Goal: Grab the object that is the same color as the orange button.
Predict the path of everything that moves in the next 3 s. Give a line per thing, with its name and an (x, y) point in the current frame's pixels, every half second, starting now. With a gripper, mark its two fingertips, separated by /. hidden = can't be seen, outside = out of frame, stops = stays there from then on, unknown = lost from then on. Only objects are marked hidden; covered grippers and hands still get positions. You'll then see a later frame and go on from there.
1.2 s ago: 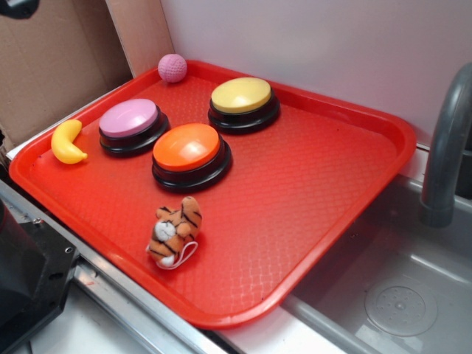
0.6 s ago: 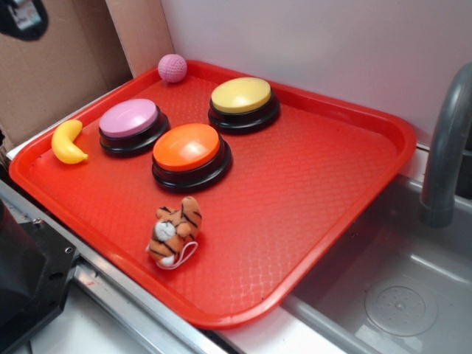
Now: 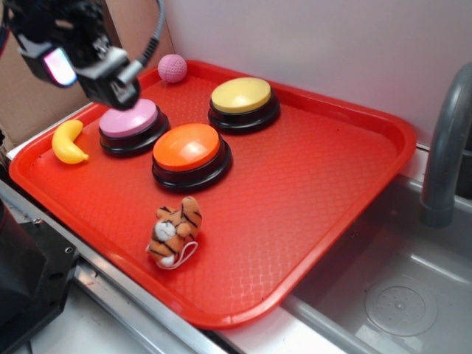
orange striped plush tiger: (175, 233) (175, 233) (175, 233) (173, 234) (161, 212) (146, 186) (108, 136)
robot's right gripper: (78, 89)/(126, 104) (112, 151)/(163, 163) (141, 190)/(193, 205) (162, 225)/(211, 240) (173, 241)/(209, 253) (162, 227)/(192, 236) (120, 139)/(147, 146)

